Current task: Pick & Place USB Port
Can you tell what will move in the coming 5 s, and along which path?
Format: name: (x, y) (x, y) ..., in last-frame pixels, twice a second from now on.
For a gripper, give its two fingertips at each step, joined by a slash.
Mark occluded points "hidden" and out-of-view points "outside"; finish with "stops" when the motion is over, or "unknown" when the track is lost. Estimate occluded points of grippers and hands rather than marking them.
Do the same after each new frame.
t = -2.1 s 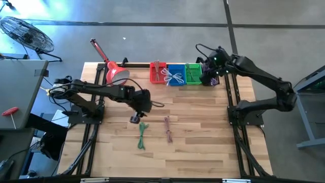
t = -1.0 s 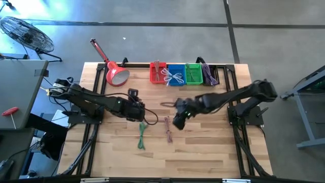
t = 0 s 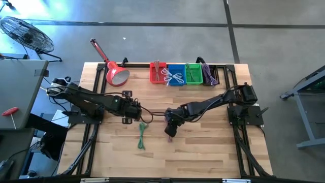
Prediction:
pink coiled USB cable: (168, 129) (168, 129) (168, 129) (166, 127) (167, 124) (173, 112) (178, 113) (175, 116) (171, 118) (168, 117) (167, 116)
robot's left gripper: (133, 103)/(133, 107) (133, 103)/(133, 108) (134, 105)/(133, 110) (134, 108)/(134, 112) (138, 112)/(138, 117) (149, 114)/(148, 118) (164, 112)/(163, 117) (169, 110)/(167, 120) (175, 114)/(170, 125) (174, 115)/(174, 118) (174, 115)/(173, 117)
robot's right gripper: (168, 128)/(171, 124) (167, 129)/(169, 126) (166, 132)/(168, 129) (167, 127)/(167, 126) (168, 121)/(168, 121) (177, 112)/(177, 112) (181, 114)/(181, 114) (179, 118)/(179, 118) (172, 118)/(172, 118) stops

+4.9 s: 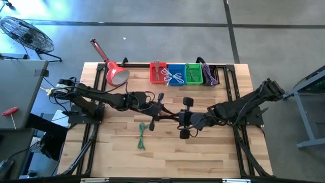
pink coiled USB cable: (168, 116) (167, 115) (164, 111) (157, 94) (157, 85) (158, 76) (158, 71) stops
robot's left gripper: (174, 115)/(173, 117) (174, 115)/(173, 117) (173, 116)/(173, 117) (159, 85)/(159, 87) (158, 69)/(158, 70) (160, 68)/(160, 68) (156, 68)/(157, 68) (155, 68)/(158, 70) (156, 61)/(160, 65) (150, 62)/(153, 68) (137, 98)/(134, 107)
robot's right gripper: (171, 119)/(171, 119) (173, 118)/(173, 117) (175, 120)/(175, 117) (176, 120)/(177, 115) (176, 117)/(177, 112) (177, 117)/(177, 112) stops

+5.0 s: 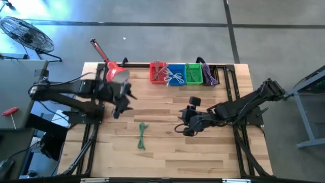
green coiled USB cable: (142, 136) (142, 136) (142, 136) (142, 136) (142, 136) (142, 136) (142, 136) (143, 135) (144, 135) (151, 121) (156, 109)
robot's left gripper: (137, 98)/(134, 107) (142, 131)/(134, 135) (145, 132)/(138, 135) (145, 133)/(138, 136) (146, 135)/(139, 139) (146, 135)/(139, 139) (146, 136)/(138, 139) (143, 137)/(143, 137) (145, 129)/(144, 129) (148, 118)/(148, 119) (160, 109)/(160, 109)
robot's right gripper: (179, 117)/(180, 112) (176, 118)/(177, 113) (176, 119)/(177, 114) (176, 121)/(177, 116) (175, 123)/(176, 119) (176, 125)/(177, 120) (175, 125)/(176, 121) (175, 125)/(176, 121) (175, 125)/(176, 121) (175, 118)/(176, 113) (177, 102)/(180, 98)

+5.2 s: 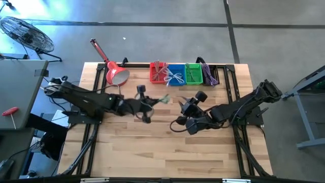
green coiled USB cable: (159, 101) (157, 106) (157, 109) (159, 111) (167, 106) (180, 97) (192, 88) (197, 77) (192, 73) stops
robot's left gripper: (159, 99)/(159, 100) (161, 106)/(161, 107) (160, 111)/(160, 111) (163, 113)/(163, 113) (163, 113)/(163, 113) (163, 107)/(163, 112) (162, 104)/(161, 108) (153, 91)/(154, 96) (151, 93)/(152, 97) stops
robot's right gripper: (179, 101)/(182, 97) (168, 113)/(169, 111) (165, 115)/(166, 109) (161, 119)/(162, 110) (161, 114)/(161, 113) (161, 113)/(162, 112) (172, 100)/(172, 100) (201, 68)/(202, 68) (191, 69)/(191, 69) (191, 72)/(191, 72) (188, 73)/(194, 70)

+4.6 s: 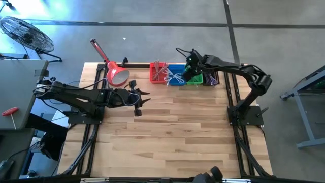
robot's left gripper: (150, 94)/(151, 98) (150, 94)/(150, 98) (149, 94)/(150, 99) (133, 75)/(135, 79) (116, 79)/(116, 79) (115, 87)/(115, 87) (124, 99)/(124, 99) (128, 104)/(128, 104) (128, 106)/(128, 106) stops
robot's right gripper: (190, 73)/(191, 72) (188, 73)/(194, 69) (191, 68)/(197, 64) (194, 69)/(198, 62) (214, 81)/(215, 79) (216, 95)/(216, 94) (209, 100)/(209, 100) (205, 101)/(205, 101) (206, 106)/(206, 106) (206, 109)/(206, 109) (208, 110)/(208, 110)

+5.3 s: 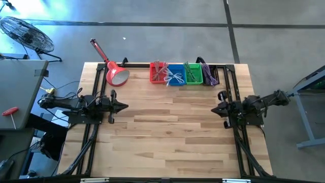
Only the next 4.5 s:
robot's left gripper: (128, 107)/(128, 107) (128, 105)/(128, 105) (128, 105)/(128, 105) (128, 103)/(128, 103) (127, 100)/(127, 100) (128, 102)/(128, 102) stops
robot's right gripper: (211, 111)/(211, 111) (209, 110)/(209, 110) (209, 107)/(209, 107) (208, 105)/(208, 105) (208, 105)/(208, 105) (207, 106)/(207, 106) stops

